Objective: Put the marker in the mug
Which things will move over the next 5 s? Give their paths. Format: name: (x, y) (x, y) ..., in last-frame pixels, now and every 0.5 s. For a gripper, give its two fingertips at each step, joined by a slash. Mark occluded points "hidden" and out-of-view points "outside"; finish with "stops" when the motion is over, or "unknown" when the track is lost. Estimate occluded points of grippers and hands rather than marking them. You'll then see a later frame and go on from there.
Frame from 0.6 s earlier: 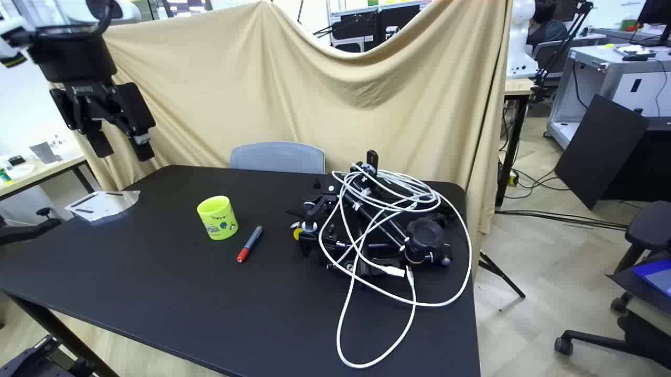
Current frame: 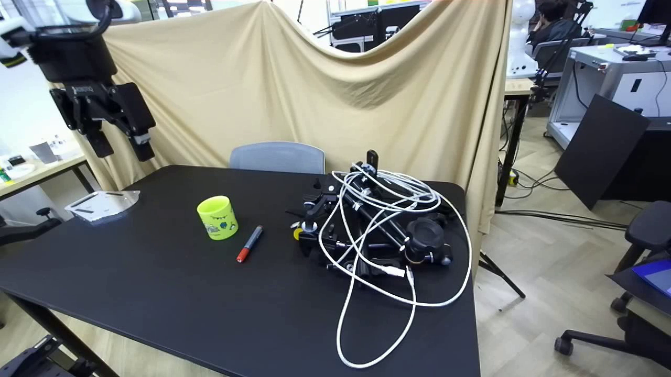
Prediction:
gripper: (147, 158)/(109, 155) (147, 158)/(109, 155) (180, 161)/(144, 159) (222, 190)/(188, 190) (233, 212)/(199, 212) (238, 212)/(204, 213) (248, 228)/(217, 228) (257, 243)/(226, 243) (259, 249)/(237, 249) (254, 250)/(247, 250) (251, 245)/(244, 245)

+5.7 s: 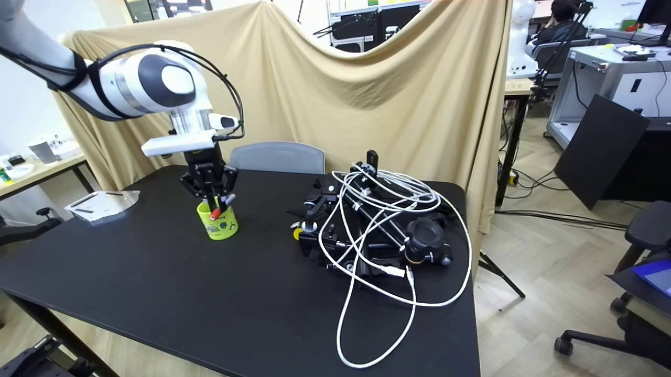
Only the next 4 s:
gray marker with red cap: (222, 207) (203, 197) (199, 199) (197, 205) (196, 205) (204, 203) (209, 207) (214, 213) (217, 218)
gripper: (223, 210)/(216, 211) (200, 197)/(192, 198) (201, 199)/(193, 200) (199, 209)/(191, 210) (197, 206)/(188, 207) (206, 203)/(198, 204) (216, 205)/(208, 206) (219, 204)/(206, 207) (225, 190)/(195, 196)

